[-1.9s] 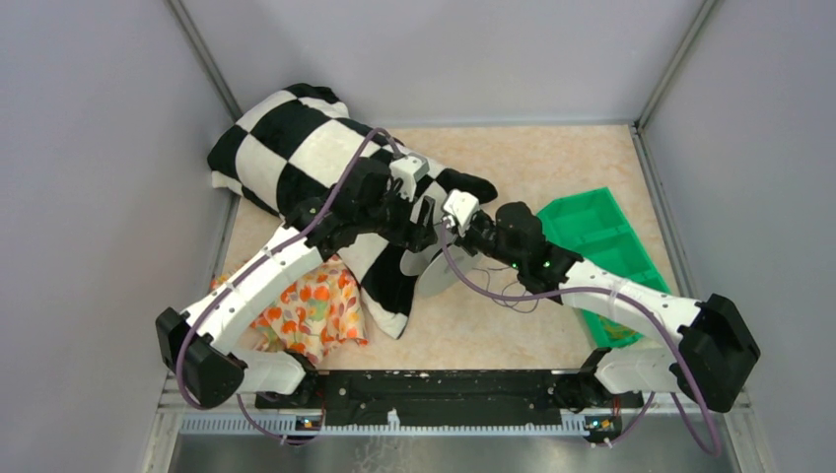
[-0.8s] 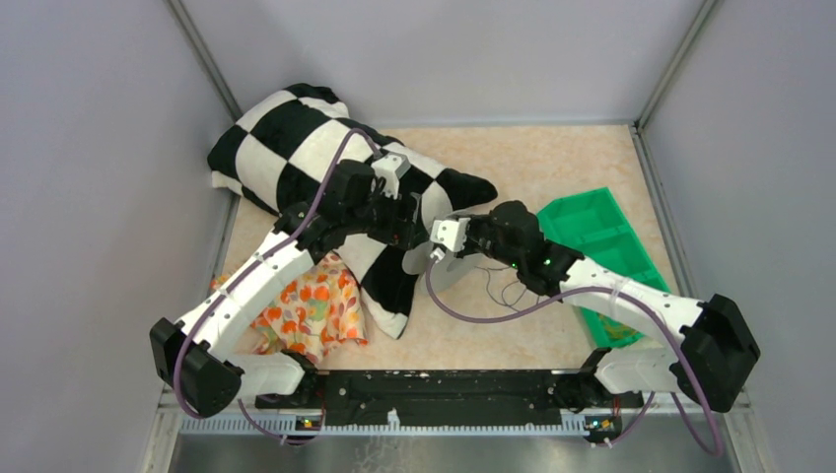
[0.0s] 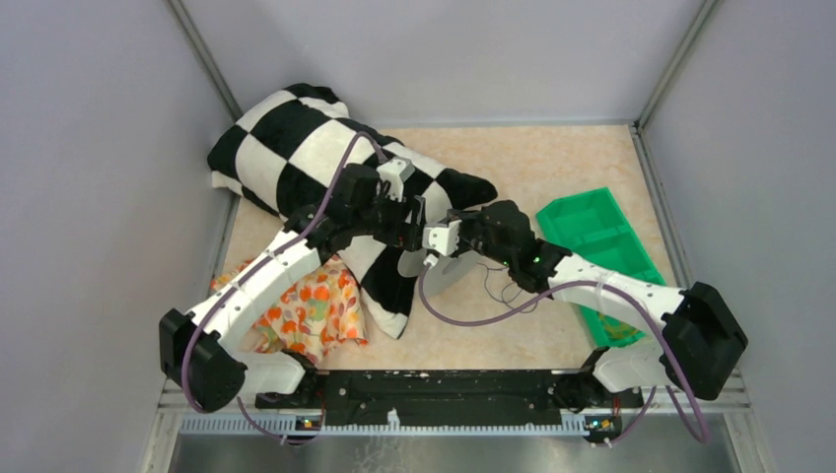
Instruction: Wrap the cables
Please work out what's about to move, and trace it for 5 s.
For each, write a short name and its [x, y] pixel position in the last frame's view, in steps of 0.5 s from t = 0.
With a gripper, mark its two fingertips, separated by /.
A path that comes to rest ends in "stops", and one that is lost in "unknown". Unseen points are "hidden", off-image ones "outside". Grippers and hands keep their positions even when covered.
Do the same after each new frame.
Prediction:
grey plastic spool: [435, 260] [431, 264] [429, 269] [430, 278] [424, 277] [416, 240] [410, 210] [404, 199] [396, 177] [394, 167] [409, 151]
thin dark blue cable: [496, 280] [495, 280] [494, 280] [494, 281] [490, 281] [484, 268] [463, 259] [431, 257] [417, 246] [414, 238] [436, 229]
robot's left gripper: [402, 229]/[431, 239] [412, 229]/[436, 237] [418, 234]/[431, 238] [422, 240]/[422, 240] [415, 244]/[415, 244] [406, 219]/[406, 219] [383, 172]/[383, 172] [380, 172]/[380, 172] [363, 142]/[363, 142] [362, 142]/[362, 142] [374, 131]/[374, 131]
robot's right gripper: [447, 211]/[447, 211] [443, 214]/[443, 214] [440, 218]/[440, 218] [436, 220]/[436, 219] [434, 228]/[447, 191] [482, 194]/[521, 172] [484, 248]/[515, 236] [455, 260]/[479, 244] [420, 288]/[442, 271] [407, 289]/[412, 284] [432, 282]/[432, 282]

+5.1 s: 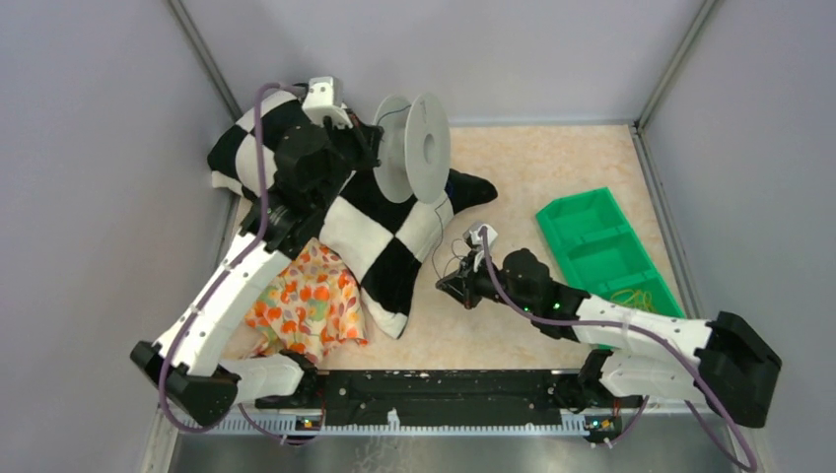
grey plastic spool: [413, 148] [413, 140] [409, 138] [410, 135] [442, 150] [471, 185] [468, 227] [453, 259] [440, 273] [436, 257] [433, 230]
thin dark blue cable: [440, 227] [441, 235] [431, 234] [428, 243] [446, 235] [473, 229] [497, 223] [507, 216] [506, 234] [501, 242] [489, 248]
robot's left gripper: [380, 129]/[380, 129] [383, 123]/[383, 123] [364, 128]/[364, 128] [374, 112]/[374, 112] [404, 110]/[404, 110] [461, 150]/[461, 150] [478, 187]/[478, 187] [452, 218]/[452, 218] [439, 234]/[439, 234] [427, 243]/[427, 243] [408, 177]/[408, 177]
robot's right gripper: [437, 283]/[437, 282] [449, 301]/[449, 301] [430, 308]/[430, 308] [431, 319]/[431, 319] [438, 265]/[438, 265] [462, 220]/[462, 220] [500, 187]/[501, 186] [521, 187]/[522, 187] [523, 212]/[523, 212] [524, 224]/[524, 224] [508, 243]/[508, 243]

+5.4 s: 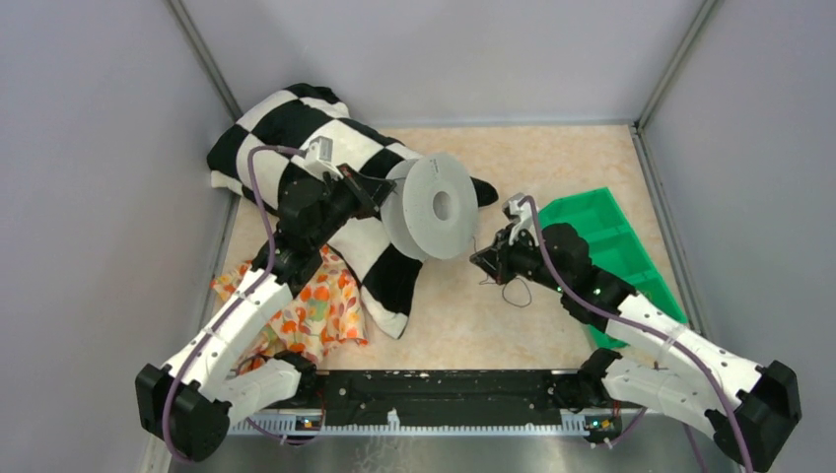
grey plastic spool: [431, 206] [438, 207] [447, 212] [450, 215] [442, 196] [436, 162] [430, 129] [424, 109] [417, 103] [412, 102] [422, 100]
thin dark blue cable: [479, 253] [466, 259] [457, 264] [443, 270] [429, 259] [438, 224] [447, 189] [450, 182] [447, 180] [445, 180] [452, 187]
robot's left gripper: [393, 181]/[393, 181] [399, 182]/[399, 182] [424, 185]/[424, 185] [432, 182]/[432, 182] [426, 174]/[426, 174] [410, 125]/[410, 125] [396, 95]/[396, 95] [384, 79]/[384, 79] [371, 75]/[371, 75] [360, 76]/[360, 76] [384, 72]/[384, 72]
robot's right gripper: [471, 256]/[471, 256] [450, 284]/[450, 284] [447, 275]/[447, 275] [436, 273]/[438, 271] [427, 275]/[429, 271] [491, 243]/[512, 233] [460, 275]/[487, 273] [460, 257]/[483, 266] [441, 246]/[463, 253] [436, 239]/[443, 241] [459, 259]/[459, 259]

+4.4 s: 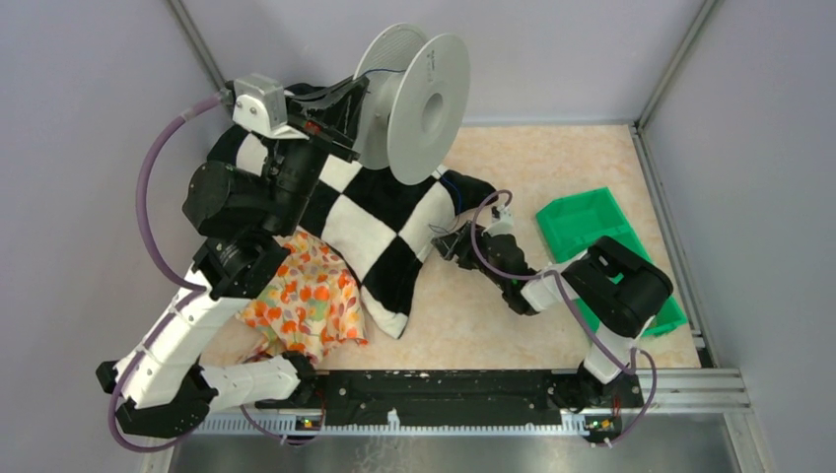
grey plastic spool: [411, 102] [414, 99] [474, 102] [482, 174] [469, 214] [457, 245] [456, 230] [455, 188] [460, 160] [475, 167] [488, 210]
thin dark blue cable: [444, 179] [449, 186] [469, 198] [493, 196] [506, 197] [515, 200] [499, 211] [485, 200] [478, 203] [467, 204] [488, 198]
robot's left gripper: [363, 76]/[363, 76] [370, 74]/[370, 74] [456, 72]/[456, 72] [472, 140]/[472, 140] [469, 183]/[469, 183] [460, 218]/[460, 218] [445, 185]/[445, 185] [431, 131]/[431, 131] [419, 126]/[419, 126] [448, 139]/[448, 139] [483, 171]/[483, 171]
robot's right gripper: [434, 238]/[449, 243] [454, 255]/[454, 255] [484, 284]/[484, 284] [519, 181]/[519, 181] [570, 103]/[570, 102] [600, 148]/[600, 148] [570, 198]/[570, 198] [531, 231]/[531, 231] [484, 263]/[484, 263] [458, 253]/[458, 253] [501, 177]/[501, 177]

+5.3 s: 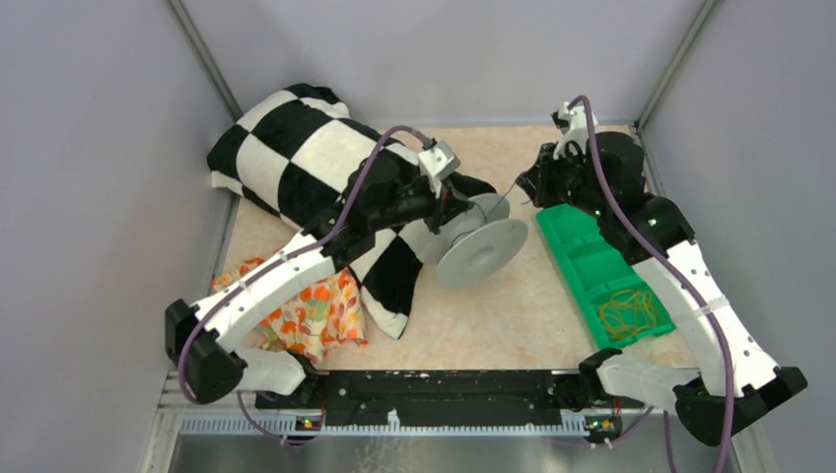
grey plastic spool: [475, 240] [460, 272] [468, 235] [471, 221] [466, 204] [468, 191] [464, 190] [464, 182] [463, 175] [450, 184] [422, 215]
thin dark blue cable: [486, 216] [476, 249] [487, 227] hidden hidden [476, 210] [469, 207] hidden hidden hidden [426, 200]
robot's left gripper: [473, 204]/[473, 204] [466, 237]/[466, 237] [457, 186]/[457, 186] [462, 163]/[462, 163] [446, 157]/[446, 157] [440, 161]/[440, 161] [434, 152]/[434, 152] [435, 136]/[435, 136] [434, 120]/[434, 120] [436, 107]/[436, 107] [436, 157]/[436, 157]
robot's right gripper: [519, 178]/[519, 178] [526, 219]/[526, 219] [520, 231]/[520, 231] [504, 235]/[504, 235] [490, 228]/[490, 228] [478, 235]/[478, 235] [468, 245]/[468, 244] [486, 244]/[502, 236] [503, 249]/[536, 237] [530, 226]/[572, 219] [529, 185]/[563, 185]

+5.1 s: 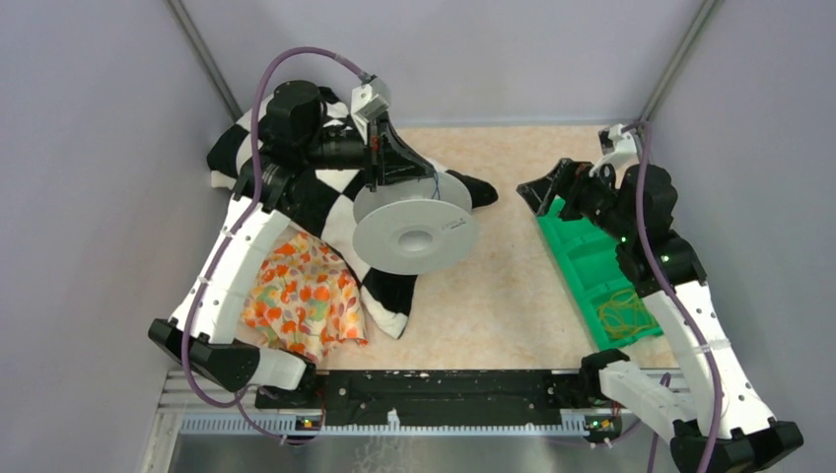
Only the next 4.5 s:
grey plastic spool: [414, 223] [408, 236] [424, 258] [426, 255] [428, 251] [429, 244] [427, 241] [425, 238] [420, 234] [414, 224]
thin dark blue cable: [426, 200] [421, 214] [434, 242] [431, 246] [429, 248] [429, 240] [427, 237] [428, 236] [432, 231] [434, 220]
robot's left gripper: [433, 170]/[433, 170] [431, 192]/[431, 192] [458, 221]/[458, 221] [445, 212]/[445, 212] [451, 226]/[451, 226] [453, 215]/[453, 215] [453, 209]/[453, 209] [452, 209]/[452, 209] [442, 201]/[442, 201] [429, 174]/[429, 174]
robot's right gripper: [521, 185]/[552, 184] [507, 199]/[533, 199] [503, 224]/[530, 226] [510, 215]/[537, 209] [509, 219]/[535, 211] [493, 219]/[502, 205] [442, 236]/[450, 226] [443, 225]/[443, 225] [477, 226]/[477, 226] [485, 238]/[485, 238]

